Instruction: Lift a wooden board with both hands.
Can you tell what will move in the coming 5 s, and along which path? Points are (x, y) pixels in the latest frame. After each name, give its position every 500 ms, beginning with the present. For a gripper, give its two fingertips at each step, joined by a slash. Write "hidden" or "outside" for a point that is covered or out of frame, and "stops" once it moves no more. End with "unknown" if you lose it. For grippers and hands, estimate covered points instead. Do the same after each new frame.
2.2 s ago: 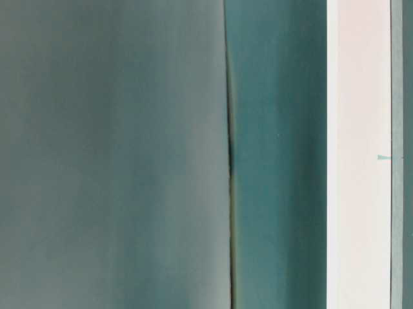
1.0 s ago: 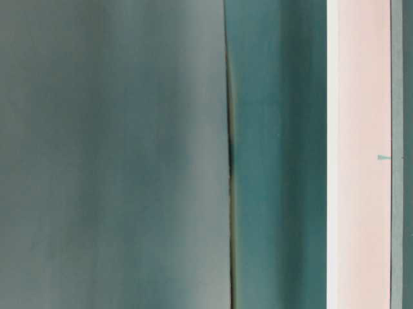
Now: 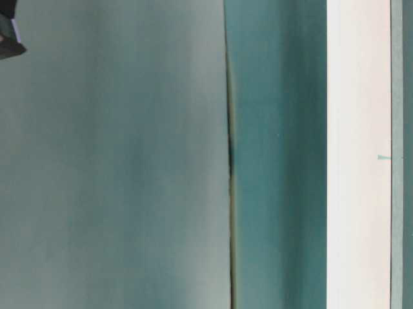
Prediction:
white wooden board: (359, 156) (359, 156) (359, 156) (359, 156) (359, 156) (359, 156) (351, 156) (303, 159) (216, 163) (145, 163) (75, 162)

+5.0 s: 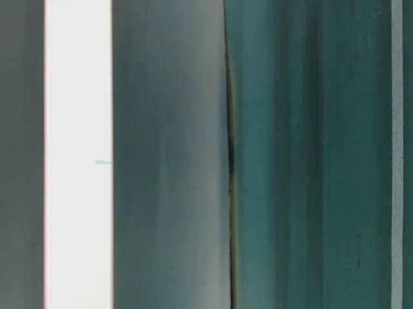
white wooden board: (79, 162) (31, 160) (0, 160) hidden hidden hidden hidden (91, 156) (149, 157) (226, 158) (288, 159)

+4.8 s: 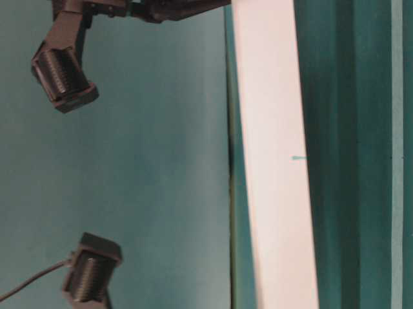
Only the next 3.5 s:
white wooden board: (276, 159) (310, 160) (340, 158) (352, 157) (355, 156) stops
right gripper: outside outside outside outside outside outside (352, 9)/(381, 0) (293, 19)/(322, 2)

